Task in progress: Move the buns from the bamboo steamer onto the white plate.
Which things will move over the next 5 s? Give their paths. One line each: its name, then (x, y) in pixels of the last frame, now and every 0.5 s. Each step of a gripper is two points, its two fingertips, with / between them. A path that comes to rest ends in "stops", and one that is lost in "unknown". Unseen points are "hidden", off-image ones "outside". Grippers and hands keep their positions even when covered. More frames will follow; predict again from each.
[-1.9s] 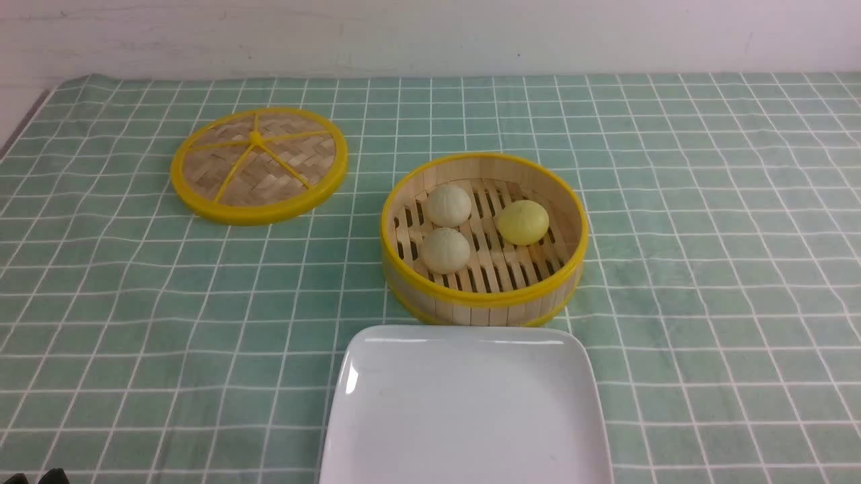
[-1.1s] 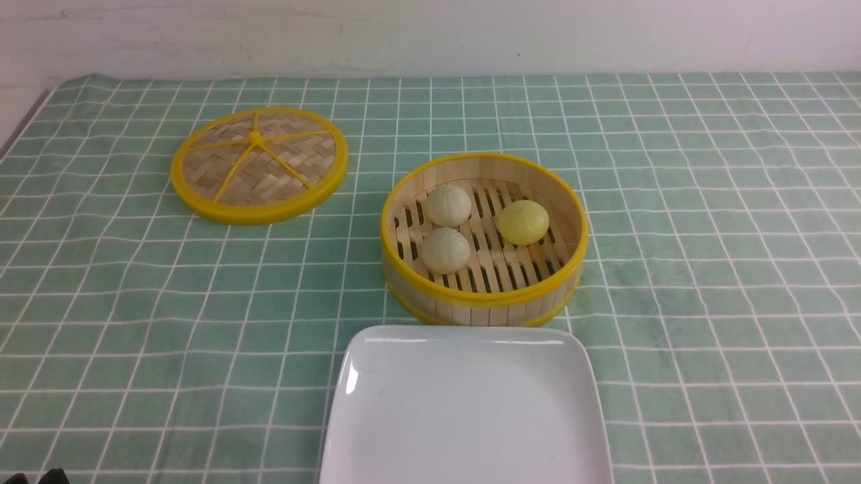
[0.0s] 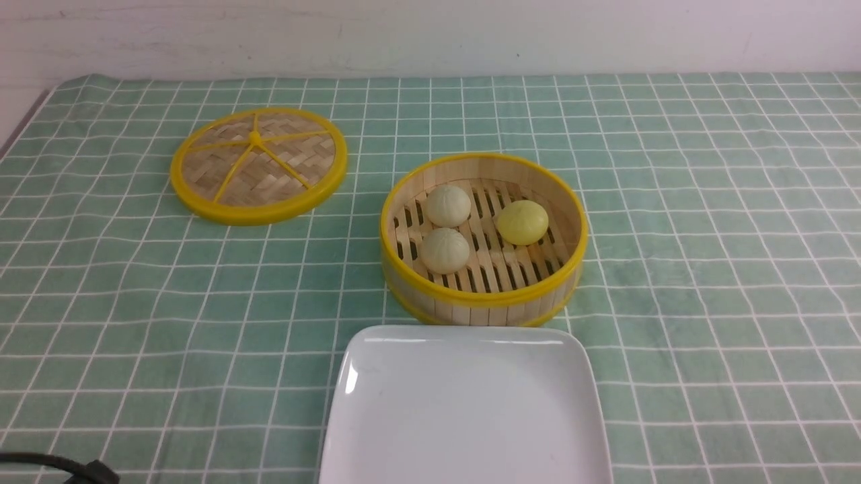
yellow bun: (522, 222) (522, 222) (522, 222) (522, 222) (522, 222) (522, 222) (527, 222) (550, 243) (560, 390) (532, 438) (537, 436)
robot's left gripper: outside/(101, 477) (70, 428)/(59, 406) (20, 345)/(22, 341) (229, 461)/(229, 461) (238, 442)/(238, 442) (236, 443)/(238, 442) (235, 441)/(239, 439) (235, 441)/(239, 439) (233, 445)/(240, 443) (232, 446)/(241, 443) (227, 460)/(238, 457)
robot's right gripper: outside outside outside (704, 382)/(706, 382) (597, 252)/(600, 251) (513, 213)/(547, 203) (512, 224)/(533, 217) (557, 177)/(559, 177) (589, 352)/(592, 351) (508, 439)/(533, 424) (609, 308)/(649, 278)

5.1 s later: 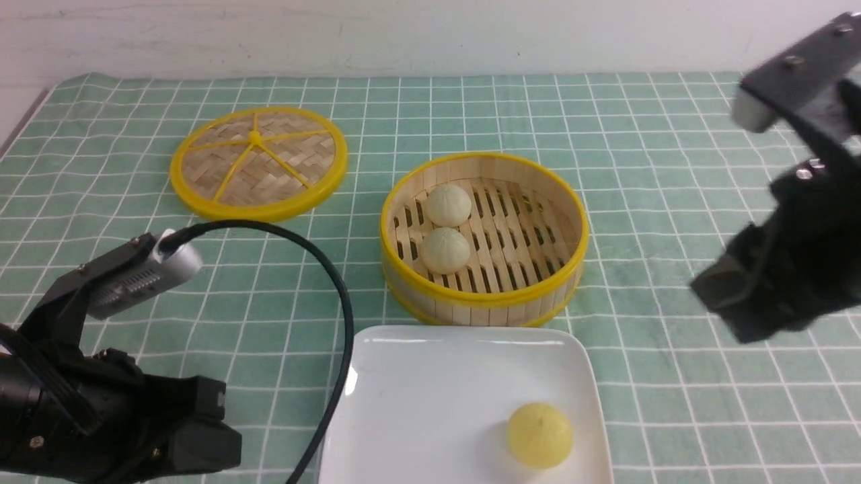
white bun: (445, 250) (445, 250) (445, 250) (446, 241) (446, 227) (435, 205) (418, 268) (414, 397) (408, 406) stops
robot's left gripper: (227, 453)/(238, 449) (268, 325)/(272, 324) (400, 267)/(405, 268) (421, 229)/(461, 233) (445, 244)/(455, 245) (439, 106)/(442, 106) (401, 337)/(405, 338) (413, 377)/(438, 378) (437, 261)/(469, 261) (468, 176)/(470, 176) (432, 196)/(471, 199)
robot's right gripper: (676, 296)/(706, 272) outside outside outside outside outside outside outside stops

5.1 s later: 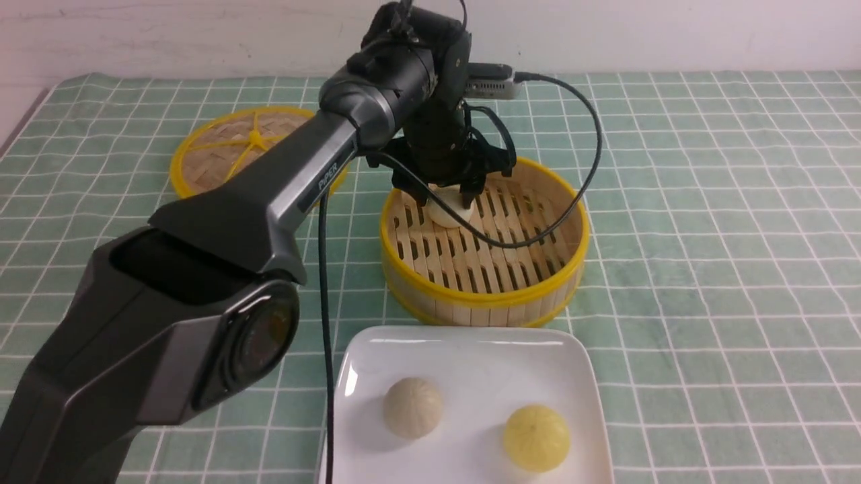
white bun: (448, 206) (453, 161) (461, 159) hidden hidden hidden (455, 480) stops
robot's left gripper: (430, 200)/(469, 203) (459, 158)/(462, 158) (460, 152)/(464, 152) (453, 477)/(457, 478) (450, 470)/(482, 481) (442, 404)/(501, 432) (459, 402)/(479, 412) (469, 402)/(472, 404) (460, 414)/(463, 416) (434, 397)/(437, 399) (330, 283)/(333, 285)

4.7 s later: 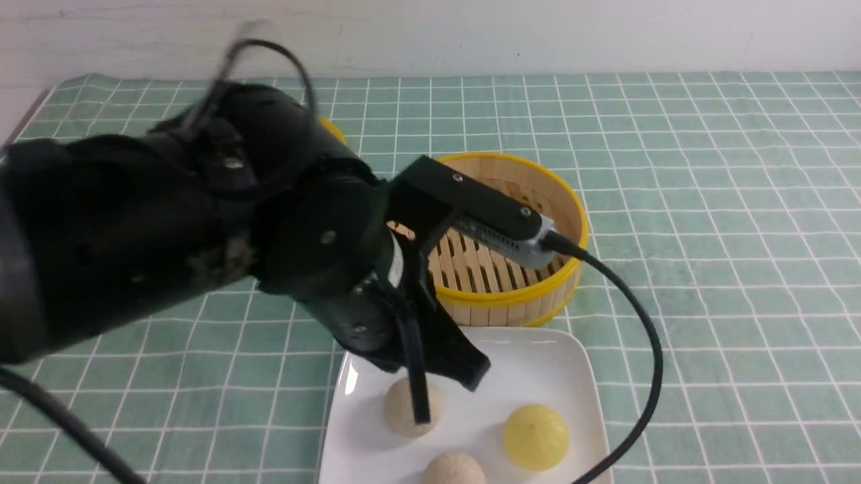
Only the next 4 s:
robot's left gripper: (415, 353)/(418, 355) (200, 257)/(204, 259) (61, 344)/(65, 344) (73, 331)/(78, 330) (191, 348)/(197, 349) (75, 403)/(83, 403) (45, 477)/(55, 476) outside outside

